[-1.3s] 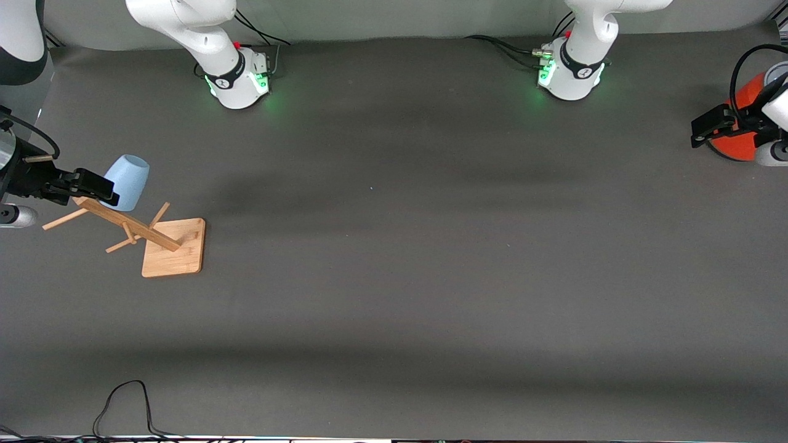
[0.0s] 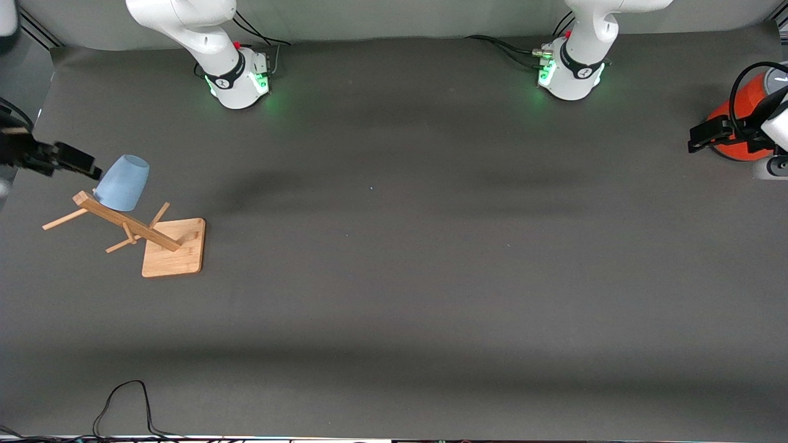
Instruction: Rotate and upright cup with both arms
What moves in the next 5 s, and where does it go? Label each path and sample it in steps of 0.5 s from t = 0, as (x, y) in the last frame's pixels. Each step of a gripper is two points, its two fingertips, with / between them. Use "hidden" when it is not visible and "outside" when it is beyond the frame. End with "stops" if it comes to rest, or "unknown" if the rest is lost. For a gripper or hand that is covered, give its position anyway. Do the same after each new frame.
light blue cup: (124, 182) (124, 182) (124, 182) (124, 182) (124, 182) (123, 181) (129, 166) (162, 140) (243, 142) (338, 172) (418, 198)
robot's left gripper: (692, 148)/(747, 148) (692, 138)/(746, 137) (691, 137)/(744, 136) (689, 137)/(742, 137) (685, 138)/(737, 138) (679, 139)/(730, 140) (677, 140)/(728, 141) (676, 141)/(726, 142) (675, 142)/(726, 143) (675, 142)/(726, 143) (661, 143)/(711, 146)
robot's right gripper: (55, 172)/(98, 176) (51, 151)/(87, 164) (68, 156)/(99, 176) (105, 177)/(132, 195) (113, 180)/(138, 198) (118, 182)/(139, 197) (115, 168)/(136, 184) (151, 138)/(172, 157) (249, 128)/(267, 153) (355, 166)/(367, 195) (409, 186)/(417, 213)

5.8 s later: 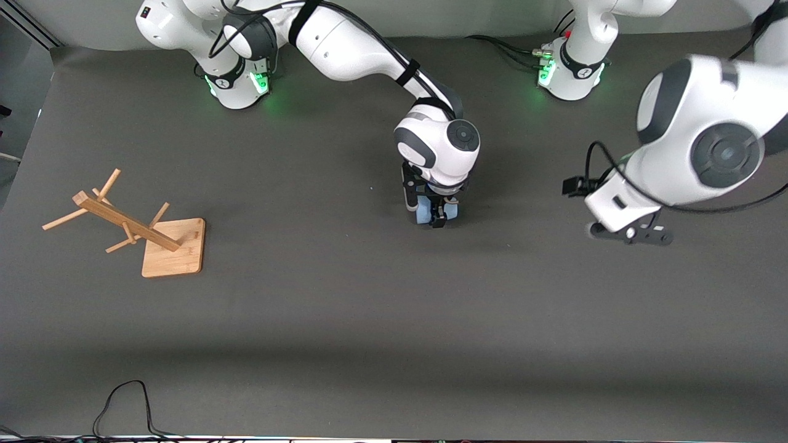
robot's left gripper: (573, 192)/(618, 197) (551, 225)/(592, 229) (545, 240)/(584, 244) (544, 241)/(583, 244) (539, 242)/(577, 245) (484, 226)/(522, 231) (431, 214)/(464, 219) (415, 222)/(440, 228) (417, 224)/(436, 234) (424, 225)/(435, 233) (434, 228)/(436, 230)
robot's right gripper: (427, 200)/(431, 224) (428, 200)/(432, 224) (429, 201)/(434, 228) (424, 184)/(430, 214) (379, 158)/(392, 194) (277, 158)/(302, 195) (156, 169)/(192, 198) (82, 189)/(122, 201) (66, 203)/(112, 203) (57, 202)/(105, 200) (51, 202)/(99, 199)

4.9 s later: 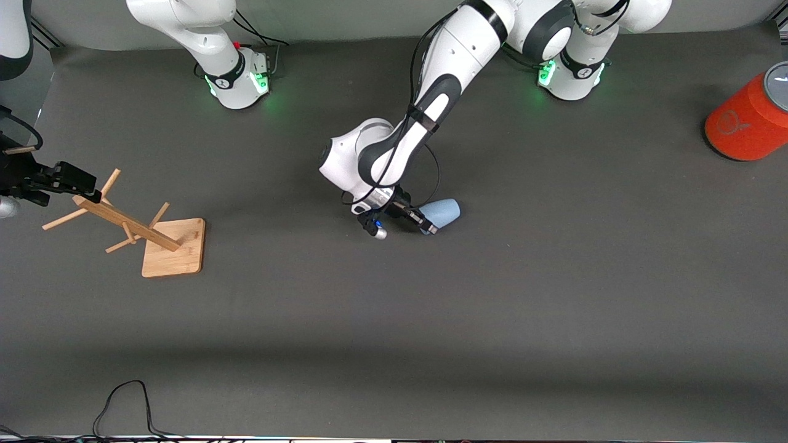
light blue cup: (440, 215) (440, 219) (444, 229) (450, 248) (462, 235) (465, 228) (449, 245) (448, 241) (446, 238) stops
robot's left gripper: (432, 228)/(436, 231) (433, 228)/(435, 230) (442, 234)/(444, 236) (461, 251)/(465, 253) (477, 243)/(481, 244) (480, 234)/(484, 235) (459, 253)/(462, 254) (447, 248)/(451, 249) (448, 248)/(451, 249) (438, 241)/(464, 250) (440, 234)/(474, 244)
robot's right gripper: (50, 201)/(98, 199) (54, 202)/(102, 198) (56, 202)/(104, 198) (58, 202)/(106, 198) (60, 201)/(108, 198) stops

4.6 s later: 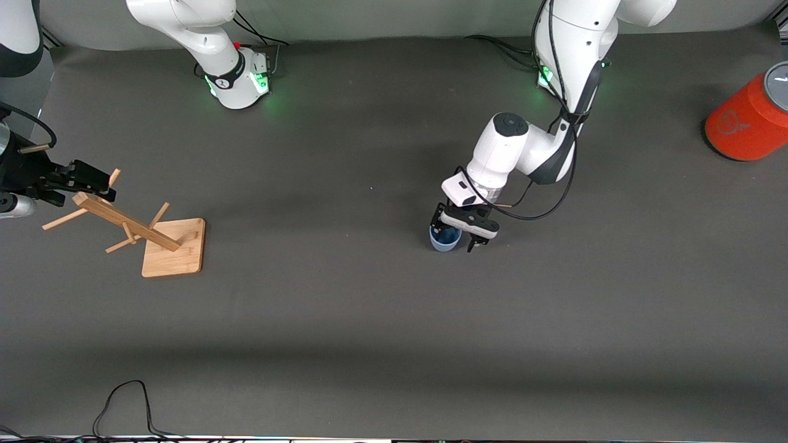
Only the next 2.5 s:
robot's left gripper: (437, 240)/(466, 250) (441, 233)/(475, 244) (463, 236)/(505, 242) (558, 205)/(608, 204) (661, 187)/(714, 184) (690, 170)/(743, 168)

